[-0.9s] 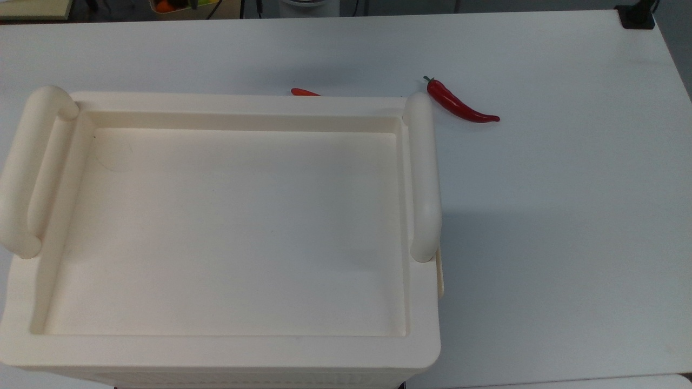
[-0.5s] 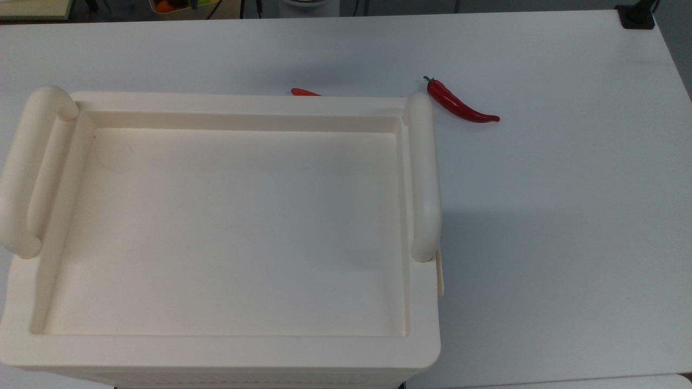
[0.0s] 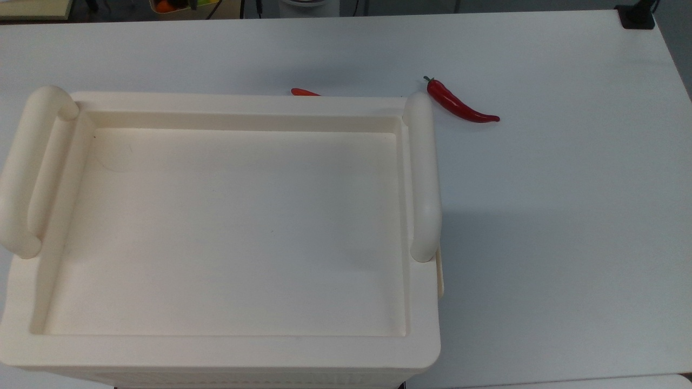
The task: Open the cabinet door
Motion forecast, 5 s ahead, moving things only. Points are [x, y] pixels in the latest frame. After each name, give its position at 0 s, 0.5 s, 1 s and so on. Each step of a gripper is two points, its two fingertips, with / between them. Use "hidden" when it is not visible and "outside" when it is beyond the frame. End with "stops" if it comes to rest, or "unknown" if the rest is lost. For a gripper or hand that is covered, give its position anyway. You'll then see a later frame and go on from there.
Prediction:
gripper: [201, 8]/[260, 11] [234, 3]/[298, 1] [271, 51]/[339, 49] [301, 109]/[371, 106] [321, 139]/[388, 135] [335, 147]/[379, 144] [335, 156]/[374, 154] [350, 157]/[366, 156] [354, 155]/[364, 155] [346, 132]/[361, 132] [303, 81]/[369, 82]

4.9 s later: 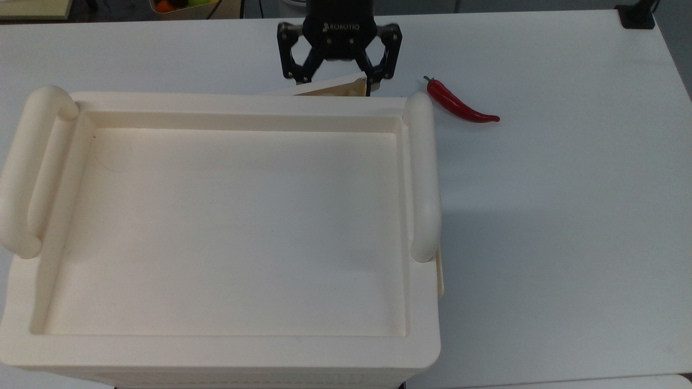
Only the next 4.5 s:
cream cabinet door: [262, 125] [257, 118] [254, 113] [246, 105] [234, 93] [224, 85] [217, 81] [185, 72] [141, 65] [125, 67]
gripper: [313, 104]/[364, 104] [296, 43]/[371, 44] [313, 77]/[391, 76] [309, 93]/[381, 94] [288, 70]/[357, 72] [286, 45]/[357, 47] [299, 55]/[365, 57] [247, 49]/[308, 57] [230, 35]/[289, 43] [217, 14]/[274, 23]

